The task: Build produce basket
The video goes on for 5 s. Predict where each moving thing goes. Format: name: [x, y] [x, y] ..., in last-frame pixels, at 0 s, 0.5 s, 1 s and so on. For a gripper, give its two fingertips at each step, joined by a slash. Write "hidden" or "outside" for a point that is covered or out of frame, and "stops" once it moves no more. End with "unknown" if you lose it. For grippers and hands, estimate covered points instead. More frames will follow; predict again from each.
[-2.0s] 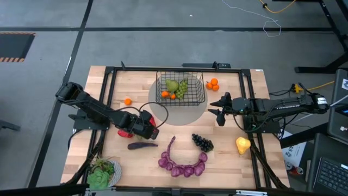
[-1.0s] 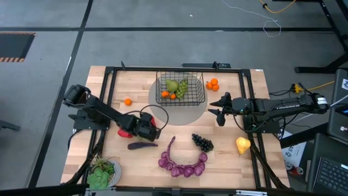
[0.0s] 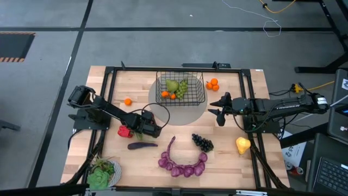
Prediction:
red chili pepper: [152, 124] [155, 123] [168, 121] [180, 92] [184, 91] [186, 94] [187, 96] stops
robot's left gripper: [149, 125]/[154, 128] [152, 129]/[153, 130] [165, 132]/[166, 133] [177, 89]/[178, 90] [180, 78]/[182, 83] [182, 81]/[185, 86] [162, 113]/[165, 118] [155, 124]/[157, 129] [147, 121]/[150, 126] [141, 127]/[143, 133] [143, 138]/[144, 144]

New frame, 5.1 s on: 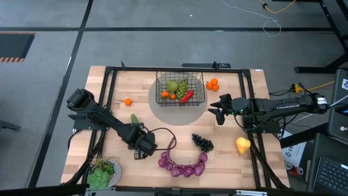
purple eggplant: [141, 145] [141, 145] [141, 145] [145, 136] [151, 121] hidden [174, 87] [176, 102] stops
green cucumber: [136, 127] [136, 127] [136, 127] [136, 123] [135, 117] stops
red bell pepper: hidden [126, 131] [126, 131] [125, 128] [123, 123] stops
robot's left gripper: [144, 139]/[144, 145] [148, 142]/[148, 148] [147, 142]/[146, 148] [147, 141]/[147, 145] [154, 123]/[154, 124] [173, 88]/[173, 89] [181, 75]/[183, 80] [169, 73]/[172, 79] [141, 90]/[144, 96] [128, 107]/[130, 113] [139, 115]/[140, 121]

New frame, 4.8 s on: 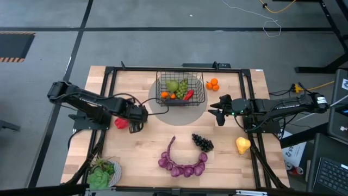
green cucumber: [135, 117] [135, 117] [138, 118] [142, 119] [136, 125] [133, 128] [138, 123] [149, 112] [160, 101] [170, 89] [180, 90]
red bell pepper: [122, 122] [122, 122] [122, 122] [121, 123] [118, 125] stops
robot's left gripper: [138, 114]/[139, 120] [141, 114]/[142, 120] [142, 116]/[141, 122] [142, 119]/[143, 124] [140, 122]/[142, 128] [140, 123]/[141, 129] [144, 119]/[146, 121] [156, 117]/[158, 120] [169, 101]/[170, 105] [174, 73]/[177, 77] [179, 73]/[184, 81]

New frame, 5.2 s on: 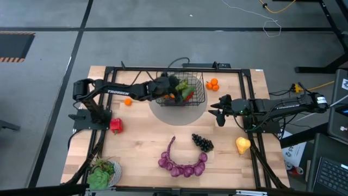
robot's left gripper: [181, 79]/[186, 87] [181, 117]/[182, 126] [156, 121]/[158, 129] [126, 97]/[133, 103] [121, 103]/[127, 109] [135, 105]/[142, 110] [129, 97]/[137, 101] [126, 100]/[133, 103] [122, 101]/[130, 104] [124, 102]/[129, 104] [132, 93]/[137, 96]

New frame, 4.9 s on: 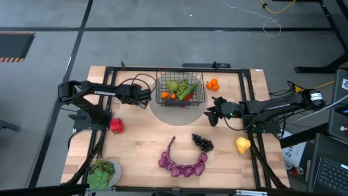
small orange: hidden hidden [164, 77] [166, 75] [168, 95] stops
robot's left gripper: [131, 97]/[135, 99] [142, 79]/[148, 81] [166, 73]/[170, 78] [167, 72]/[171, 76] [168, 74]/[173, 79] [153, 115]/[157, 120] [127, 126]/[134, 131] [110, 133]/[118, 135] [108, 134]/[116, 136] [109, 133]/[117, 135] [111, 129]/[118, 131]

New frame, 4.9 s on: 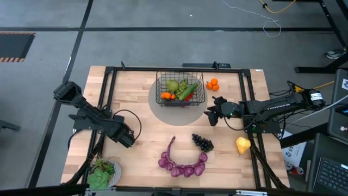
red bell pepper: hidden hidden hidden hidden [158, 96] [176, 91] stops
robot's left gripper: [111, 130]/[119, 131] [112, 130]/[115, 131] [117, 127]/[117, 127] [137, 116]/[137, 116] [152, 97]/[152, 97] [165, 81]/[168, 84] [176, 85]/[178, 89] [181, 106]/[182, 111] [174, 119]/[174, 124] [161, 123]/[162, 128] [160, 132]/[161, 136]

